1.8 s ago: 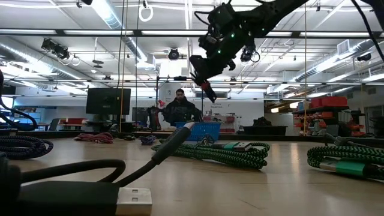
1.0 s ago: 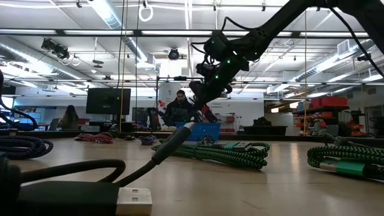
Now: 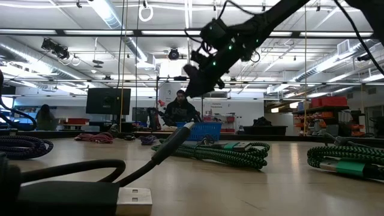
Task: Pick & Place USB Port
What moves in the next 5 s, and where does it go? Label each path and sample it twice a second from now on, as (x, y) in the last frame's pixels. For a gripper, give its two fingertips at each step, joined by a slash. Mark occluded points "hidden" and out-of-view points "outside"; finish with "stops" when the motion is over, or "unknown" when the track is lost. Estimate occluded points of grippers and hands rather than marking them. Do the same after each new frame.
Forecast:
small dark braided USB cable: (205, 142) (205, 142) (205, 142) (205, 142) (205, 142) (204, 142) (185, 89) (196, 86) (203, 100) (200, 114) hidden
robot's right gripper: (184, 97)/(189, 97) (199, 109)/(206, 111) (204, 124)/(213, 127) (200, 127)/(212, 131) (194, 140)/(207, 144) (198, 143)/(198, 143) (182, 88)/(182, 88) (200, 89)/(200, 89) (204, 98)/(205, 98) (205, 114)/(205, 113) (204, 116)/(207, 114)

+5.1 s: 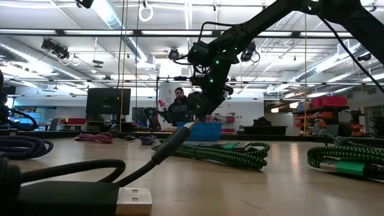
dark gray USB cable: (350, 145) (350, 145) (350, 145) (350, 145) (350, 145) (350, 145) (350, 145) (350, 145) (345, 142) (317, 127) (289, 113)
robot's right gripper: (203, 116)/(208, 114) (204, 97)/(209, 98) (247, 62)/(253, 66) (316, 38)/(324, 40) (365, 68)/(376, 65) (374, 111)/outside (356, 138)/(370, 141) (345, 139)/(366, 142) (344, 150)/(365, 151) (363, 165)/(364, 165) (299, 123)/(299, 124)

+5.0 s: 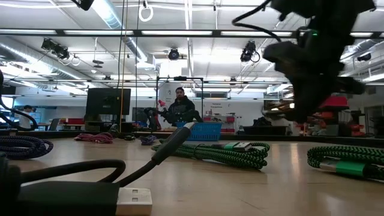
dark gray USB cable: (289, 113) (241, 89) (212, 89) hidden hidden hidden hidden hidden hidden hidden hidden
robot's left gripper: outside outside outside outside outside outside outside (115, 17)/(106, 12) (137, 67)/(126, 66) (138, 114)/(129, 114) (141, 129)/(131, 131)
robot's right gripper: (299, 123)/(299, 124) (238, 92)/(238, 92) (215, 95)/(215, 95) (201, 107)/(201, 107) (205, 111)/(205, 111) (203, 114)/(206, 112) (198, 113)/(203, 110) (178, 109)/(183, 110) (190, 111)/(194, 112) (190, 96)/(194, 97) (186, 91)/(190, 92)

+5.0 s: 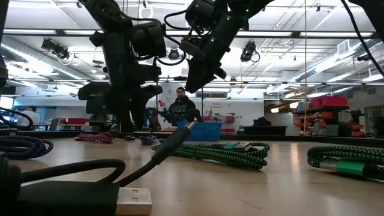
robot's left gripper: (141, 129)/(131, 131) (147, 129)/(132, 133) (153, 139)/(137, 144) (146, 144)/(145, 144) (141, 85)/(140, 85) outside outside outside outside outside outside
robot's right gripper: (186, 91)/(190, 92) (184, 89)/(188, 91) (190, 93)/(194, 94) (189, 92)/(193, 94) (197, 97)/(201, 98) (199, 98)/(203, 99) (195, 95)/(199, 96) (194, 95)/(198, 96) (193, 94)/(197, 95) (192, 93)/(195, 94) (189, 92)/(193, 93)

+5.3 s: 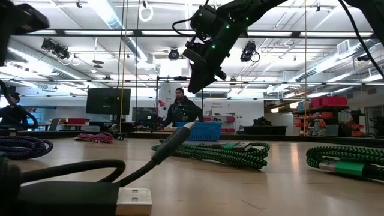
robot's left gripper: outside (6, 108)/outside outside outside outside outside outside outside outside outside outside

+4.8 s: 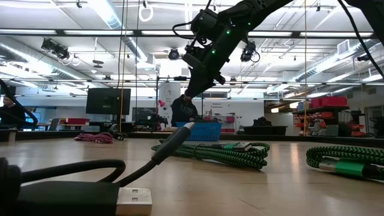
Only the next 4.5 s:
robot's left gripper: outside outside outside (47, 78)/(44, 79) (71, 102)/(70, 103) (81, 121)/(81, 122) (97, 121)/(94, 121) (94, 134)/(90, 135) (104, 138)/(95, 141) (102, 140)/(102, 140)
robot's right gripper: (187, 96)/(190, 97) (186, 95)/(190, 96) (183, 93)/(186, 94) (182, 92)/(185, 94) (179, 89)/(182, 91) (174, 85)/(177, 88) (173, 86)/(177, 88) (171, 84)/(174, 86) stops

